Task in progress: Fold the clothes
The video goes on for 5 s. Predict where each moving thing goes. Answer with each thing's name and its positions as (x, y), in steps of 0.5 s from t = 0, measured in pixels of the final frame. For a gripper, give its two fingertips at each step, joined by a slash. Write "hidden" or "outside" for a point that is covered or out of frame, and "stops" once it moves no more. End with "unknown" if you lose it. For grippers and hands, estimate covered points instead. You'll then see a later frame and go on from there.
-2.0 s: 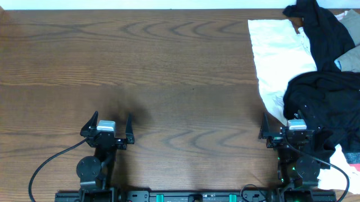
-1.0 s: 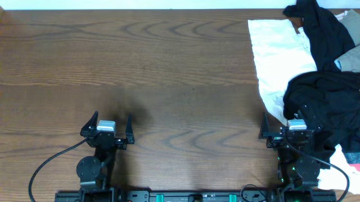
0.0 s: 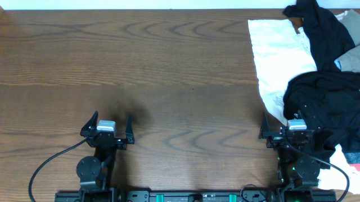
black polo shirt with logo: (323, 112) (323, 112) (323, 112) (323, 112) (323, 112) (323, 112) (323, 112) (321, 109) (317, 100) (283, 93) (281, 98)
robot's left gripper: (98, 112)/(128, 115) (98, 112)/(128, 115) (98, 112)/(128, 115) (97, 112)/(126, 112) (87, 87)/(119, 84) (95, 86)/(124, 81) stops
robot's right gripper: (264, 113)/(296, 111) (264, 113)/(296, 111) (264, 112)/(296, 111) (269, 109)/(302, 110) (279, 98)/(314, 102) (319, 109)/(349, 130) (312, 131)/(336, 153) (318, 137)/(326, 145) (299, 101)/(299, 101) (221, 71)/(222, 70) (199, 84)/(205, 79)

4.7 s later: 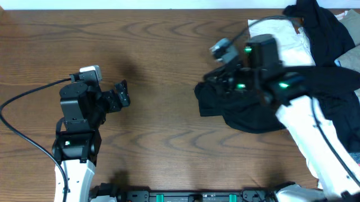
black polo shirt with logo: (281, 98) (281, 98) (281, 97) (270, 94) (244, 87) (219, 81) (223, 81) (223, 81) (223, 81) (222, 82) (205, 88)
robot's left gripper: (96, 86)/(124, 81) (96, 86)/(124, 81) (97, 87)/(125, 82) (97, 87)/(125, 82) (97, 87)/(125, 82) (112, 83)/(139, 80) (186, 99)/(208, 102) (200, 107)/(222, 105) (204, 104)/(213, 102) (205, 106)/(206, 106) (155, 83)/(155, 83)
robot's right gripper: (202, 79)/(202, 79) (205, 89)/(218, 81) (206, 95)/(216, 89) (194, 44)/(194, 44) (164, 69)/(177, 57) (235, 59)/(258, 55) (275, 66)/(300, 70) (275, 69)/(300, 73) (275, 71)/(300, 75) stops

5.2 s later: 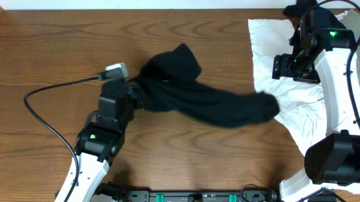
black polo shirt with logo: (194, 91) (190, 97) (190, 97) (190, 97) (189, 95) (195, 75) (192, 73) (193, 63) (193, 52) (193, 70) (197, 102)
robot's left gripper: (134, 81)/(135, 81) (133, 83)/(134, 83) (134, 83)/(134, 83) (133, 83)/(134, 83) (134, 80)/(134, 80) (121, 54)/(122, 54) (99, 49)/(100, 49) (108, 40)/(109, 40) outside (110, 74)/(134, 73) (103, 52)/(132, 51)
robot's right gripper: (274, 76)/(300, 80) (252, 101)/(274, 103) (227, 138)/(247, 138) (227, 133)/(243, 132) (235, 134)/(235, 134) (267, 63)/(267, 63) (292, 61)/(292, 61) (293, 54)/(293, 54) (271, 25)/(271, 25) (270, 84)/(287, 86) (271, 78)/(291, 78)

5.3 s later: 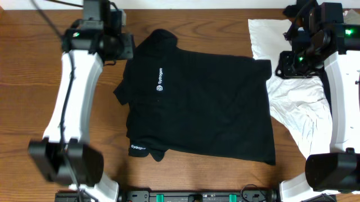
black polo shirt with logo: (197, 102) (197, 102) (197, 100) (195, 92) (193, 83) (190, 78) (190, 78) (190, 78) (190, 78) (190, 78) (188, 81)
robot's left gripper: (122, 48)/(133, 47) (143, 49)/(145, 50) (146, 58)/(149, 58) (148, 50)/(150, 50) (136, 36)/(138, 36) (118, 35)/(135, 33) (90, 68)/(118, 60) (116, 120)/(139, 110) (127, 123)/(143, 116) (136, 127)/(137, 127) (126, 127)/(127, 127)
robot's right gripper: (277, 72)/(285, 72) (259, 69)/(259, 69) (248, 73)/(248, 73) (243, 66)/(243, 66) (234, 47)/(241, 47) (226, 49)/(248, 48) (257, 45)/(287, 46) (263, 60)/(294, 59) stops

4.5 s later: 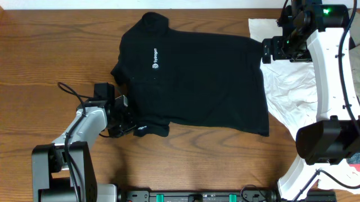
black polo shirt with logo: (190, 78) (188, 81) (186, 83) (186, 86) (186, 88) (186, 88) (185, 87) (181, 84) stops
robot's left gripper: (136, 127)/(137, 127) (126, 127)/(127, 127) (119, 139)/(127, 135) (99, 105)/(112, 99) (105, 96)/(116, 90) (101, 79)/(112, 74) (108, 80)/(115, 77) (103, 52)/(105, 51) (99, 86)/(120, 77) (101, 115)/(125, 104) (112, 134)/(135, 124)
robot's right gripper: (264, 60)/(294, 59) (264, 60)/(295, 59) (264, 59)/(295, 59) (265, 63)/(292, 62) (255, 94)/(274, 95) (248, 110)/(266, 111) (248, 112)/(266, 113) (248, 112)/(266, 113) (247, 112)/(266, 114) (252, 108)/(273, 111) (255, 100)/(279, 103)

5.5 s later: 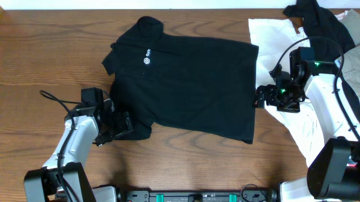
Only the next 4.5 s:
robot's left gripper: (111, 136)/(132, 126) (114, 133)/(130, 127) (124, 133)/(125, 133) (125, 138)/(128, 137) (119, 137)/(123, 135) (115, 136)/(120, 134) (116, 130)/(116, 130) (115, 135)/(115, 135) (115, 139)/(116, 139) (115, 139)/(116, 138)
robot's right gripper: (253, 104)/(276, 108) (253, 104)/(276, 108) (253, 104)/(276, 108) (253, 104)/(276, 108) (253, 104)/(277, 108) (253, 104)/(277, 108) (253, 107)/(277, 112) (246, 129)/(268, 134) (231, 142)/(250, 145) (234, 142)/(254, 147)

